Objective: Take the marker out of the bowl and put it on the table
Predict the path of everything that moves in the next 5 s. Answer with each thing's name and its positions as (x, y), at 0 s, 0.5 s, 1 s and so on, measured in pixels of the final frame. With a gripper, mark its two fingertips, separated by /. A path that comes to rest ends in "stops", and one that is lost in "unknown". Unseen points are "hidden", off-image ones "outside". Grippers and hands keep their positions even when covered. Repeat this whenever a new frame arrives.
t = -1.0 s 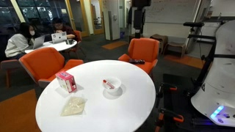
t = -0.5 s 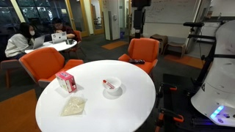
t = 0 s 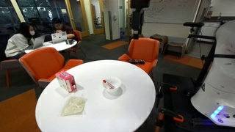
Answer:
red and white marker: (109, 84) (109, 84) (109, 84) (109, 84) (109, 84) (109, 84) (109, 84) (109, 85) (114, 76) (123, 65) (124, 72)
gripper: (138, 35)/(136, 39) (128, 48)/(124, 53) (125, 55)/(120, 61) (120, 64)/(116, 70) (116, 70)/(114, 76) (113, 76)/(111, 83) (111, 83)/(109, 87) (109, 84)/(108, 86) (112, 76)/(111, 77) (122, 64)/(121, 65) (124, 72)/(123, 73)

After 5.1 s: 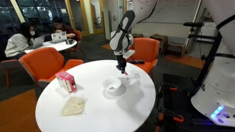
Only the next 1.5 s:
red and white marker: (124, 73) (124, 75) (124, 77) (124, 77)
gripper: (124, 72)/(123, 73) (124, 72)/(122, 74) (122, 67)/(117, 71) (122, 62)/(117, 66)

